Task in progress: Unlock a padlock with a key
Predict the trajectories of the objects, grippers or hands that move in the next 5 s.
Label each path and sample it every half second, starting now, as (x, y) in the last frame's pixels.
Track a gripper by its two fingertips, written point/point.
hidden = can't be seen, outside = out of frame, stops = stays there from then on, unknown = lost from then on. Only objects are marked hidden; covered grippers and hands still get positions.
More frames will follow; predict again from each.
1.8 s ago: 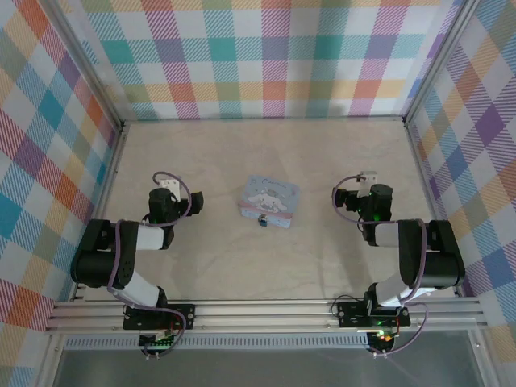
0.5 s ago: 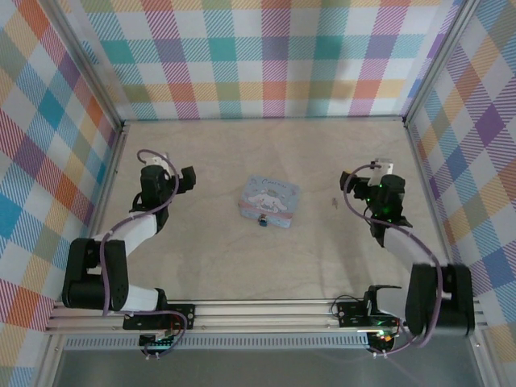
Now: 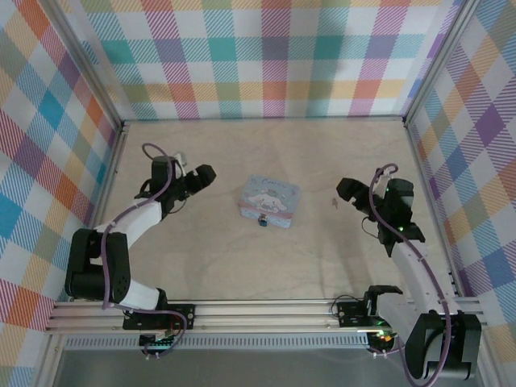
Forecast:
light blue cartoon tin box: (269, 201) (272, 201) (273, 199) (272, 194) stops
small blue padlock: (263, 221) (264, 221) (268, 219) (271, 214) stops
small silver keys on a ring: (335, 202) hidden hidden hidden (335, 202) (335, 202) (335, 202) (335, 202) (334, 201) (331, 192) (329, 183)
robot's left gripper: (195, 180)/(212, 171) (233, 205)/(247, 200) (245, 207)/(258, 204) (244, 203)/(257, 201) (244, 199)/(258, 196) (231, 202)/(247, 199) (230, 209)/(248, 209) (239, 219)/(257, 219) (241, 219)/(259, 219) stops
robot's right gripper: (343, 179)/(359, 187) (319, 201)/(330, 208) (295, 192)/(305, 199) (288, 180)/(298, 186) (294, 180)/(307, 186) (321, 187)/(337, 192) (333, 191)/(348, 196) (332, 193)/(343, 196) (334, 196)/(342, 199) (335, 194)/(336, 194) (332, 180)/(332, 180)

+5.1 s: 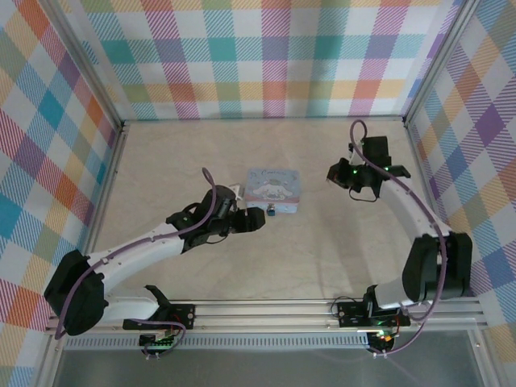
small silver keys on a ring: (328, 181) (309, 173) (295, 171) (289, 172) (287, 173) (285, 173) (284, 173) (283, 173) stops
robot's left gripper: (245, 215)/(263, 216) (267, 190)/(280, 193) (282, 182)/(294, 189) (281, 175)/(293, 184) (285, 169)/(290, 176) (288, 173)/(290, 176) (287, 175)/(287, 175) (283, 175)/(283, 175) stops
robot's right gripper: (331, 173)/(331, 173) (314, 161)/(314, 161) (301, 161)/(301, 162) (293, 163)/(294, 164) (290, 165)/(290, 165) (289, 163)/(289, 164) (289, 163)/(289, 164) (288, 164)/(288, 165) (286, 164)/(288, 168) (282, 167)/(282, 169) (281, 167)/(282, 167)

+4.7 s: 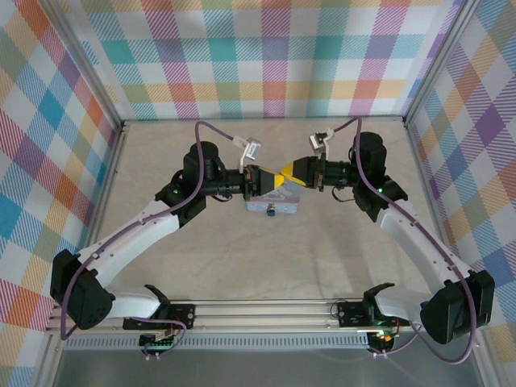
robot's left gripper: (283, 176)/(283, 177) (278, 175)/(281, 179) (270, 173)/(274, 177) (270, 171)/(274, 174) (279, 176)/(279, 176) (280, 177)/(281, 177) (282, 178)/(284, 180) (284, 179)/(285, 179) (286, 180)/(286, 180) (285, 183)/(285, 183) (285, 184)/(285, 184)

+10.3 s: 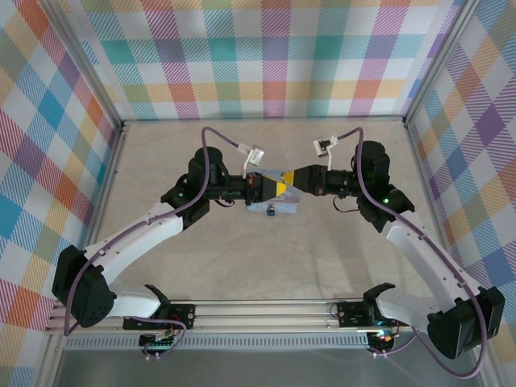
small silver keys on a ring: (283, 180) (283, 183) (282, 185) (281, 187) (280, 187) (280, 186) (280, 184) (280, 183) (282, 186) (282, 195) (278, 211)
robot's left gripper: (285, 184)/(285, 184) (284, 186)/(284, 186) (284, 194)/(284, 194) (284, 194)/(284, 194) (284, 193)/(284, 193) (284, 193)/(284, 194) (276, 190)/(280, 194) (279, 183)/(283, 187) (283, 183)/(283, 183) (280, 190)/(280, 190) (276, 212)/(276, 213)
robot's right gripper: (285, 173)/(287, 173) (285, 175)/(289, 175) (282, 174)/(287, 174) (282, 180)/(285, 179) (282, 180)/(285, 179) (283, 179)/(284, 179) (283, 174)/(283, 174) (283, 173)/(283, 173) (282, 173)/(283, 173) (286, 178)/(291, 176) (279, 190)/(282, 189)

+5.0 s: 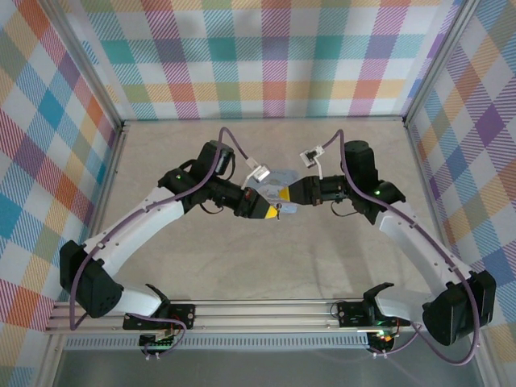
small silver keys on a ring: (278, 212) (278, 214) (278, 213) (276, 190) (279, 173) (282, 163) (280, 162) (279, 161) (281, 166) (282, 176) (281, 181)
robot's left gripper: (276, 213)/(276, 213) (276, 216)/(276, 216) (276, 215)/(276, 215) (257, 191)/(263, 195) (248, 157)/(258, 161) (269, 155)/(276, 156) (274, 152)/(277, 153) (277, 154)/(277, 154) (277, 155)/(277, 155) (278, 175)/(278, 175) (278, 176)/(278, 176)
robot's right gripper: (279, 191)/(281, 190) (279, 201)/(280, 199) (277, 204)/(277, 204) (276, 182)/(276, 182) (289, 161)/(289, 161) (289, 153)/(289, 153) (286, 152)/(286, 152) (286, 151)/(286, 151) (290, 161)/(295, 161) (285, 169)/(289, 167) (280, 177)/(282, 175)

